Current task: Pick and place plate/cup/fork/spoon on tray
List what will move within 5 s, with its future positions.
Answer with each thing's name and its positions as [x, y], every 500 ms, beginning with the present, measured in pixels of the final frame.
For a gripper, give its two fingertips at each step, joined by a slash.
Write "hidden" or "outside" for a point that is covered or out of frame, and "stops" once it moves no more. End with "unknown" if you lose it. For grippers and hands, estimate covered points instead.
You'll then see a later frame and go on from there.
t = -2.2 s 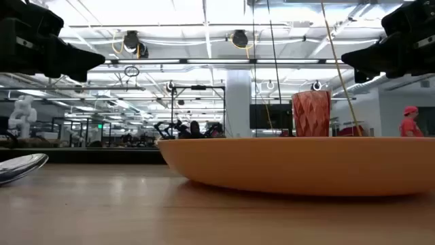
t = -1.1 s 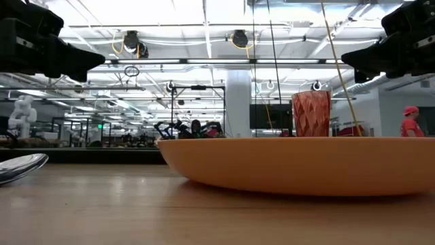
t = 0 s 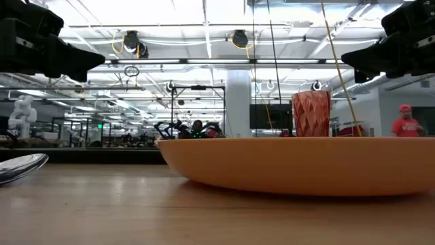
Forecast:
robot's left gripper: [104, 60]/[102, 59] [104, 60]/[102, 59] [104, 60]/[103, 59] [104, 60]/[102, 59] [104, 59]/[103, 58] [102, 24]/[100, 23] outside outside outside outside outside
robot's right gripper: [346, 69]/[346, 69] [346, 69]/[346, 69] [346, 69]/[346, 69] [346, 68]/[346, 68] [346, 68]/[346, 68] [346, 68]/[346, 68] [346, 68]/[346, 68] [345, 68]/[345, 68] [339, 48]/[339, 48] [316, 22]/[316, 22] outside

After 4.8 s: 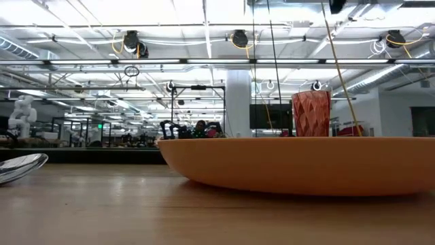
faceted copper cup: [311, 125] [311, 125] [311, 125] [311, 125] [311, 125] [311, 125] [311, 125] [290, 119] [248, 89] [222, 86] [220, 98]
robot's left gripper: outside outside outside outside outside outside outside outside [158, 2]/[157, 1] [150, 9]/[149, 7] [151, 6]/[151, 5]
robot's right gripper: outside outside [283, 40]/[283, 40] [297, 63]/[298, 62] [305, 84]/[303, 84] [309, 91]/[307, 89] [309, 94]/[309, 94] [291, 88]/[291, 88] [253, 63]/[253, 63] [225, 63]/[225, 63] [219, 79]/[219, 79]

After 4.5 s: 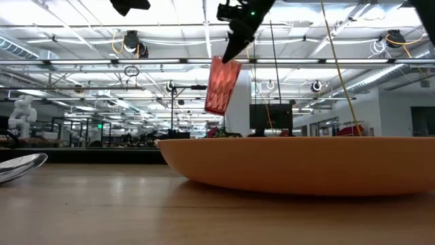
faceted copper cup: [222, 86] [220, 98] [217, 110] [215, 122] [214, 121] [214, 122] [216, 125] [214, 126] stops
robot's left gripper: [150, 9]/[149, 7] [151, 6]/[151, 5] [155, 0]/outside [155, 0]/outside [155, 0]/outside [155, 0]/outside [155, 0]/outside [155, 0]/outside [155, 0]/outside outside outside
robot's right gripper: [225, 63]/[225, 63] [219, 79]/[219, 79] [218, 93]/[218, 93] [218, 99]/[218, 99] [217, 98]/[217, 98] [217, 98]/[217, 98] [217, 110]/[218, 110] [211, 110]/[213, 110] [209, 99]/[211, 99] [214, 49]/[216, 51] [248, 31]/[245, 37]

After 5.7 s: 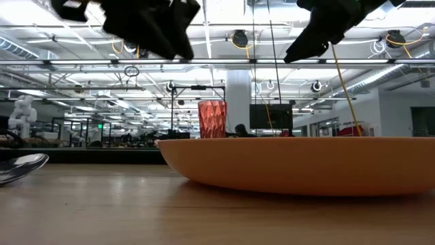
orange plate: [309, 165] [309, 165] [309, 165] [307, 165] [268, 146] [247, 100] [188, 81] [151, 112] [142, 133] [146, 141] [149, 147]
robot's left gripper: [187, 62]/[168, 62] [178, 110]/[149, 117] [174, 136]/[144, 147] [172, 152]/[156, 160] [160, 156]/[157, 157] [150, 95]/[148, 96] [137, 77]/[136, 77] [120, 111]/[119, 111] [128, 133]/[127, 134] [131, 143]/[130, 144] [135, 142]/[133, 144]
robot's right gripper: [291, 53]/[288, 59] [287, 50]/[284, 55] [282, 42]/[279, 47] [282, 42]/[279, 47] [282, 42]/[279, 47] [282, 42]/[279, 47] [280, 45]/[279, 48] stops

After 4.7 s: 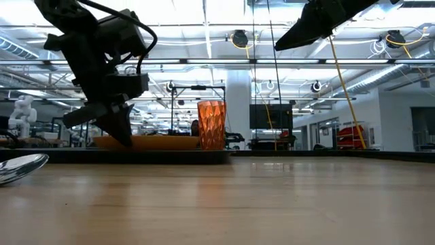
robot's left gripper: [131, 144]/[131, 144] [135, 142]/[133, 144] [127, 145]/[126, 146] [120, 139]/[119, 140] [99, 126]/[98, 127] [78, 122]/[78, 121] [41, 81]/[40, 75] outside outside outside outside
robot's right gripper: [280, 45]/[278, 48] [280, 45]/[278, 48] [280, 45]/[278, 48] [280, 45]/[278, 48] [280, 45]/[278, 48] [280, 44]/[279, 48] [282, 42]/[280, 48] [295, 33]/[288, 41] [294, 24]/[285, 31] [297, 44]/[286, 46] [311, 72]/[298, 71]

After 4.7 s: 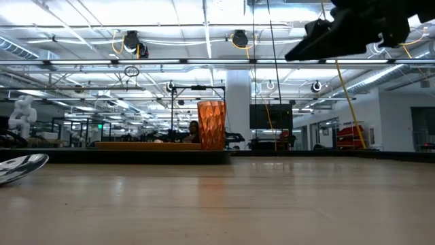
robot's right gripper: [303, 59]/[292, 60] [315, 71]/[301, 72] [320, 71]/[303, 71] [329, 70]/[309, 72] [335, 68]/[312, 71] stops

